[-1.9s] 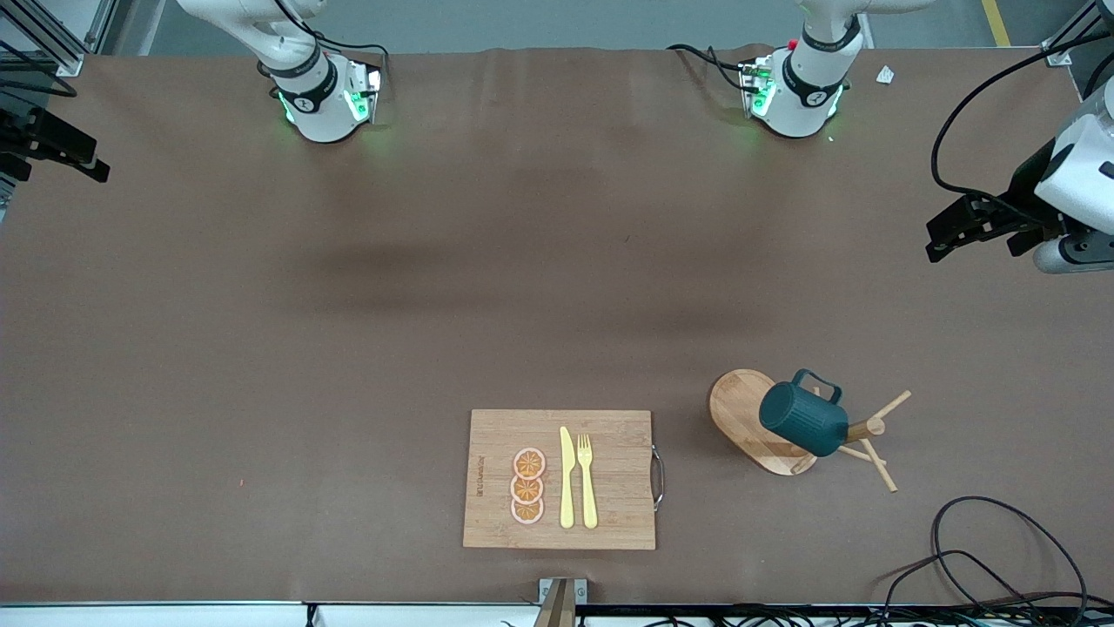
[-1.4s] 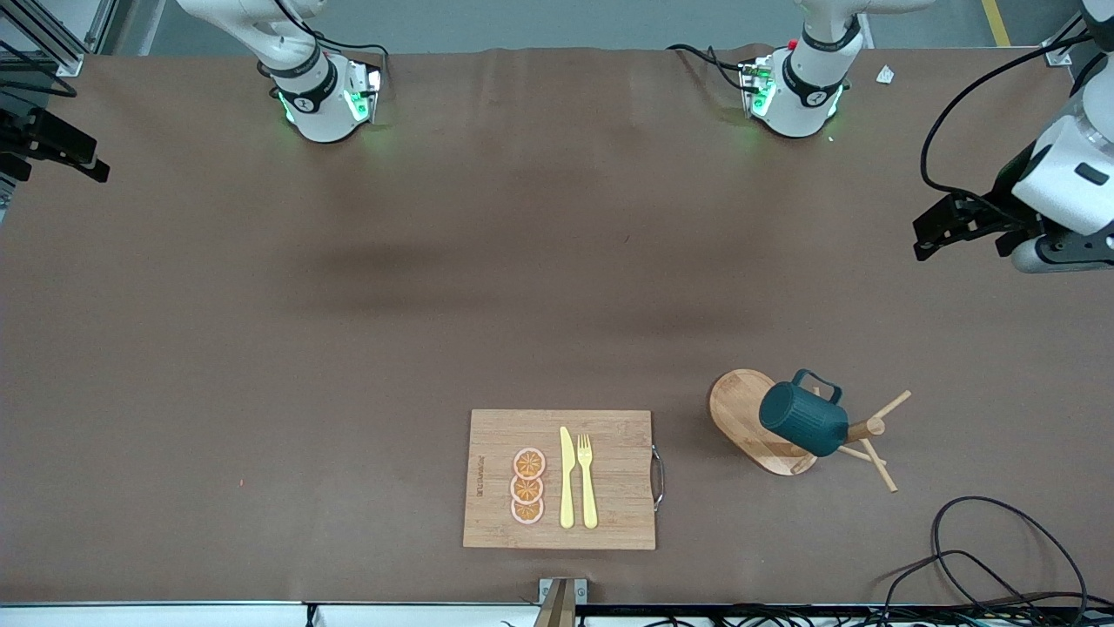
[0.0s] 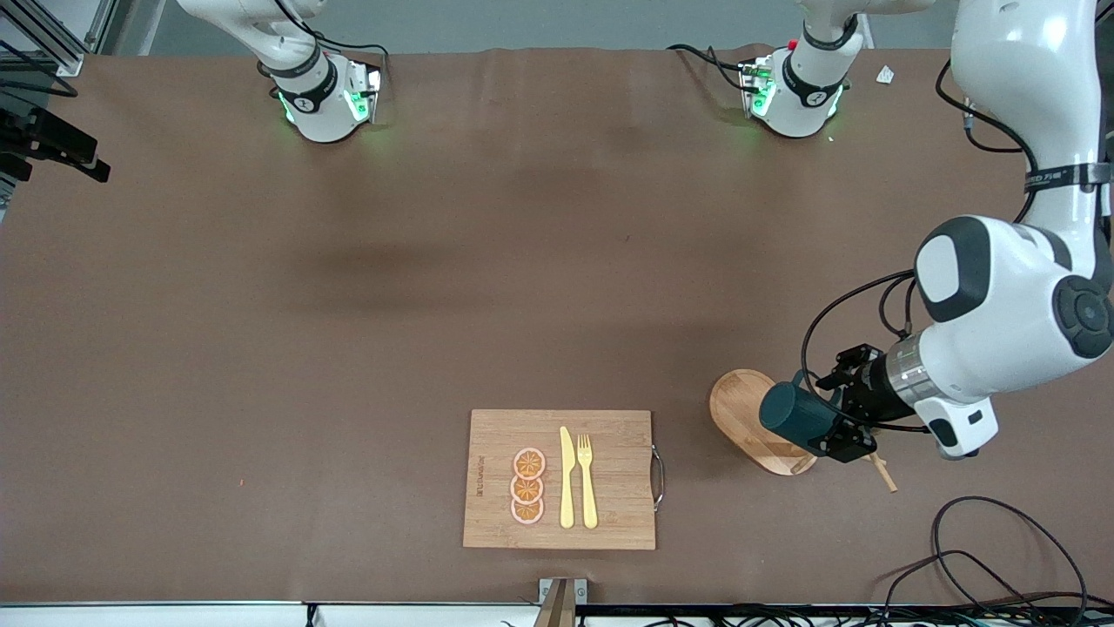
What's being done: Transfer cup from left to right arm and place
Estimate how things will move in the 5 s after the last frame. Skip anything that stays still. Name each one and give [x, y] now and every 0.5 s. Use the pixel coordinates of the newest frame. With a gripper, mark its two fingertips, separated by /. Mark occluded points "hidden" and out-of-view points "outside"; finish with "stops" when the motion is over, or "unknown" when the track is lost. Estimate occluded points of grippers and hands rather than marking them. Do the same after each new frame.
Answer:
dark teal mug: [804, 416] [803, 419] [798, 424] [733, 387] [604, 328] [526, 297] [475, 278] [494, 287] [508, 287] stops
robot's left gripper: [814, 444]/[821, 389] [796, 454]/[801, 400] [791, 457]/[795, 409] [729, 425]/[737, 375] [577, 338]/[616, 309] [488, 289]/[538, 277] [451, 283]/[496, 283] [484, 306]/[523, 305] [485, 296]/[525, 293] [492, 273]/[533, 260] [498, 250]/[543, 229]
robot's right gripper: [32, 174]/[105, 175] [32, 174]/[105, 175] [33, 173]/[106, 174] [33, 173]/[106, 174] [32, 173]/[105, 174] [30, 173]/[104, 174] [30, 173]/[104, 174] [26, 173]/[101, 172] [43, 192]/[114, 192] [100, 268]/[163, 268] [122, 294]/[182, 302]

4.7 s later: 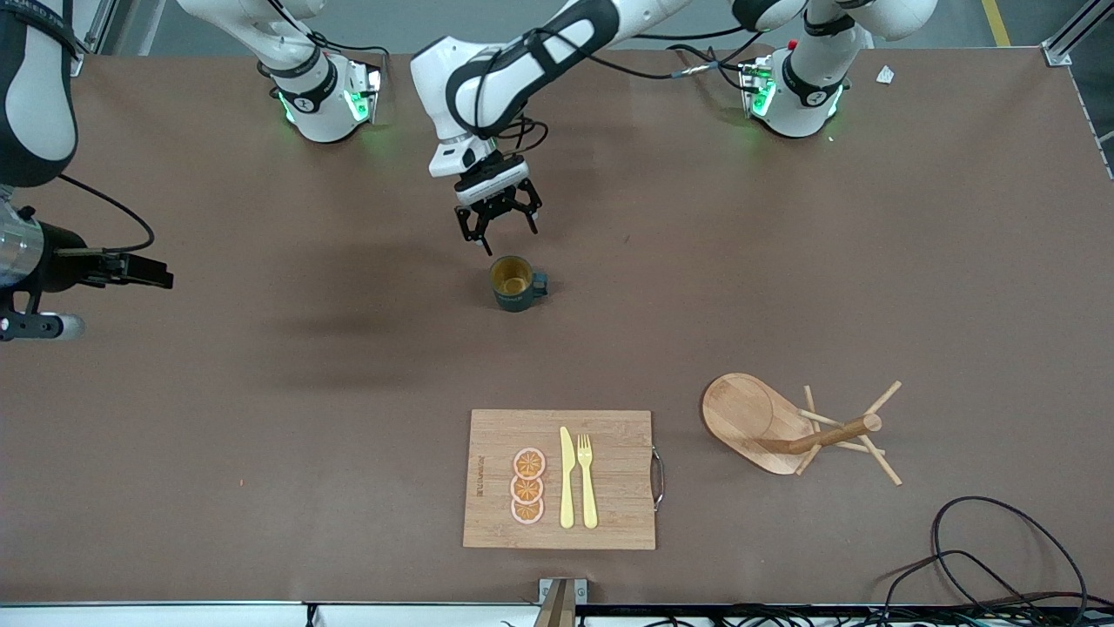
dark teal mug: [515, 284] [515, 284] [515, 284] [515, 284] [515, 284] [515, 284] [515, 284] [514, 288] [506, 295] [480, 300] [422, 300]
robot's left gripper: [491, 253]/[532, 233] [532, 275]/[584, 255] [681, 343]/[746, 331] [831, 328]/[903, 320] [903, 307]/[974, 300] [939, 273]/[1011, 269] [925, 254]/[998, 253] [933, 255]/[1006, 253] [932, 258]/[1005, 256] [939, 263]/[1013, 260] [945, 263]/[1020, 259]
robot's right gripper: [105, 280]/[167, 281] [170, 290]/[223, 312] [287, 262]/[321, 308] [405, 233]/[420, 284] [483, 214]/[486, 263] [510, 231]/[507, 275] [507, 237]/[505, 272] [512, 259]/[511, 272] [505, 272]/[505, 274] [469, 286]/[471, 287] [409, 295]/[411, 295]

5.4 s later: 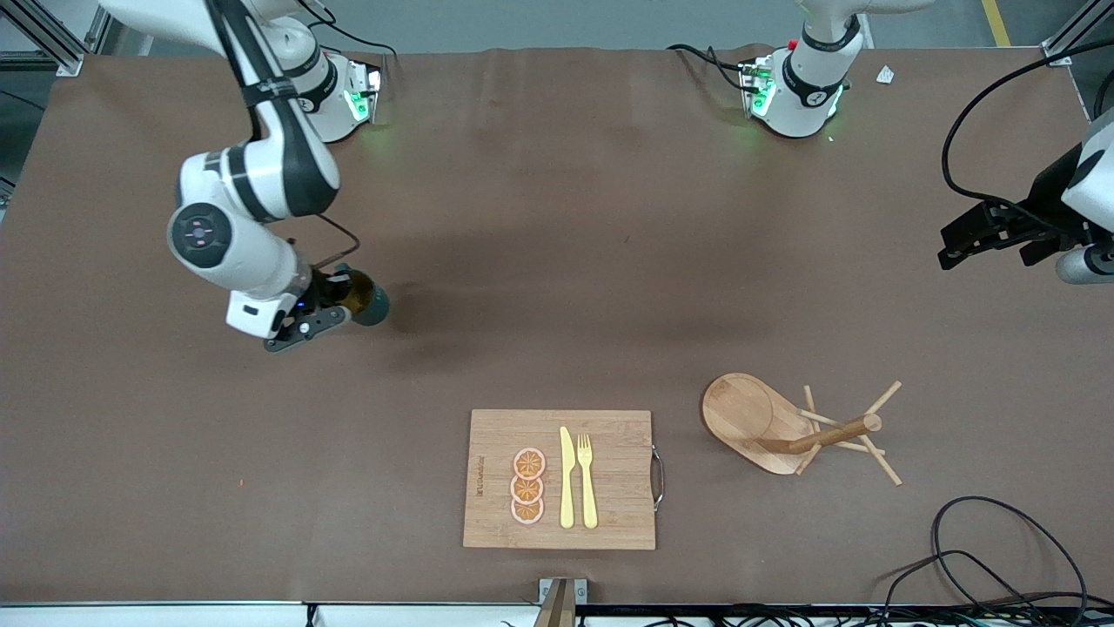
dark teal mug: [360, 300] [314, 303] [263, 311] [251, 312] stops
robot's left gripper: [945, 263]/[1020, 259] [946, 262]/[1021, 257] [937, 236]/[1012, 231] [934, 228]/[1009, 223] stops
robot's right gripper: [335, 306]/[337, 305] [291, 316]/[292, 315] [242, 328]/[243, 326] [227, 328]/[227, 326] [230, 333]/[234, 320] [211, 342]/[232, 300] [168, 316]/[212, 282] [138, 276]/[196, 265] [100, 250]/[164, 245] [53, 233]/[125, 230] [42, 201]/[116, 198]

